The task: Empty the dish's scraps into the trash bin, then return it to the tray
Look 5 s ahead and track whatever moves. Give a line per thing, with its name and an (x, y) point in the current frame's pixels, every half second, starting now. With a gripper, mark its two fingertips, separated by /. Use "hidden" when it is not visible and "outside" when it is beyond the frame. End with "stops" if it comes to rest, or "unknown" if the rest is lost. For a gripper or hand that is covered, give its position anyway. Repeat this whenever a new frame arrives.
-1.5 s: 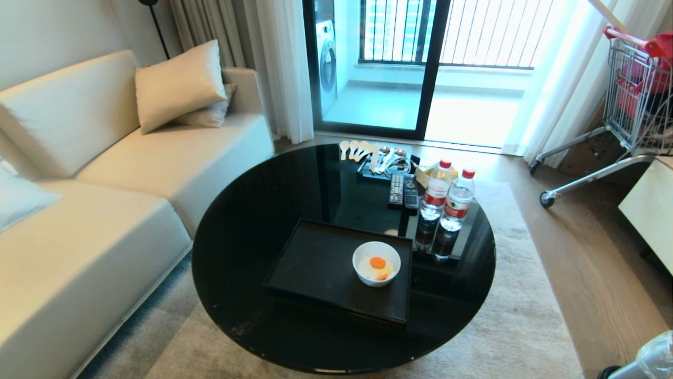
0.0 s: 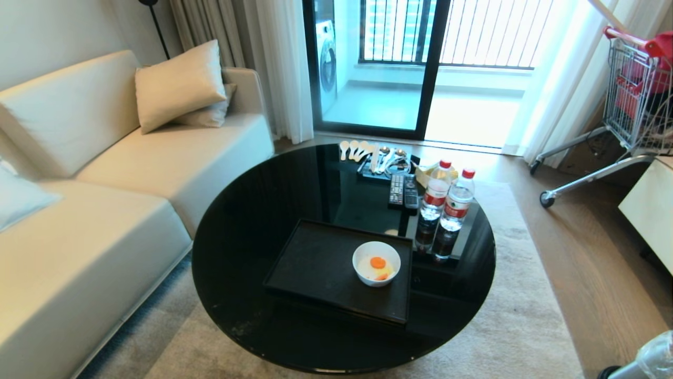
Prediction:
robot's right gripper: outside (610, 247)/(611, 246) (458, 135)/(459, 135) (399, 198)/(400, 198) (399, 238)/(400, 238) (388, 247)/(407, 248) (378, 255)/(410, 255) (377, 255)/(413, 257) (378, 259)/(414, 261) (394, 263)/(398, 263) (396, 264)/(397, 264)

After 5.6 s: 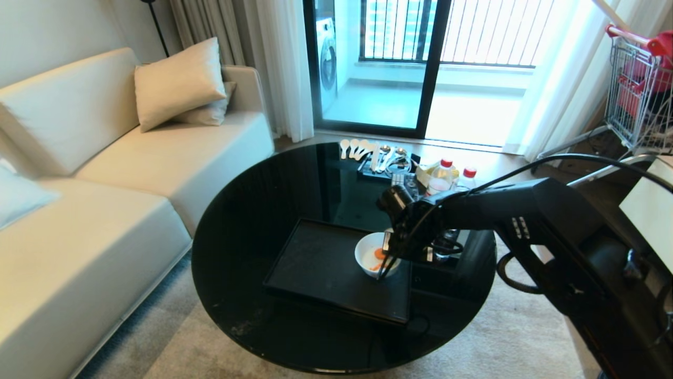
white bowl with food scraps: (379, 255) (398, 237) (436, 227) (506, 246) (548, 279) (590, 313) (607, 329) (612, 335) stops
robot's right gripper: (402, 253)/(403, 254) (420, 238)/(421, 238) (459, 227)/(461, 227) (549, 256)/(551, 257) (627, 309)/(630, 311) (649, 339)/(652, 341) (658, 357)/(661, 358) (664, 363)/(666, 365) stops

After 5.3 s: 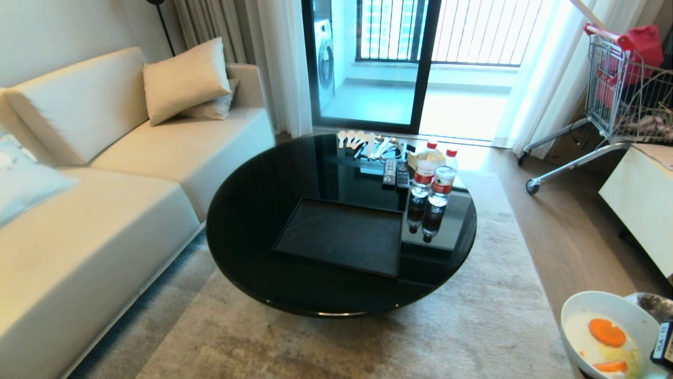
white bowl with food scraps: (613, 338) (613, 321) (612, 322) (612, 324) (611, 330) (611, 341) (611, 348) (611, 348) stops
robot's right gripper: (663, 360)/(666, 362) (661, 340)/(664, 341) (661, 342)/(664, 343) (661, 343)/(664, 345) (661, 351)/(664, 353) (659, 368)/(662, 369) (659, 369)/(662, 370) (660, 370)/(663, 372) stops

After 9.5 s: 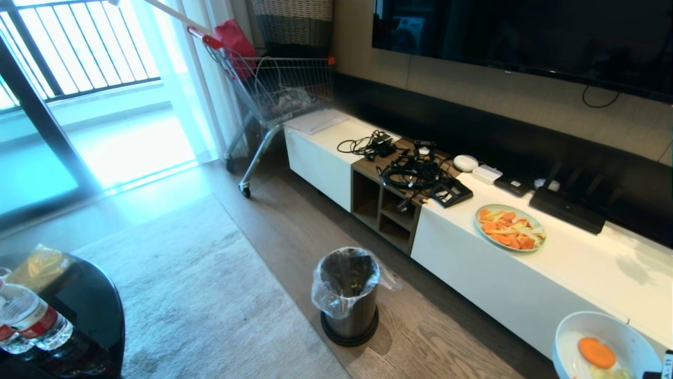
white bowl with food scraps: (608, 358) (606, 355) (605, 353) (591, 338) (562, 316) (548, 302) (532, 277) (504, 248) (478, 223) (433, 194) (397, 171)
robot's right gripper: outside outside (651, 375)/(653, 376) (635, 351)/(638, 352) (598, 325)/(600, 326) (586, 318)/(588, 319) (568, 290)/(570, 290) (532, 253)/(534, 254) (509, 230)/(511, 230) (459, 195)/(460, 195) (422, 168)/(423, 168)

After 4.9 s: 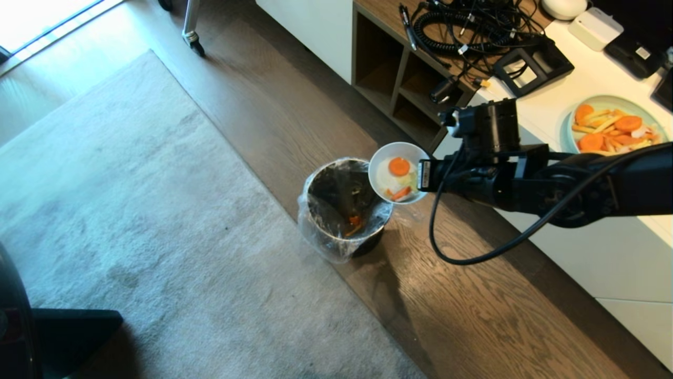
white bowl with food scraps: (400, 173) (382, 164) (365, 155) (350, 169) (356, 171) (361, 162) (353, 152) (342, 160) (339, 170) (337, 181) (334, 191)
robot's right gripper: (426, 170)/(428, 170) (406, 151)/(407, 151) (388, 139)/(389, 138) (368, 149)/(370, 148) (372, 148)/(373, 146) (377, 138)/(378, 136) (366, 130)/(367, 128) (354, 141)/(355, 139) (353, 154)/(354, 152) (346, 150)/(346, 149) (346, 169)/(346, 168)

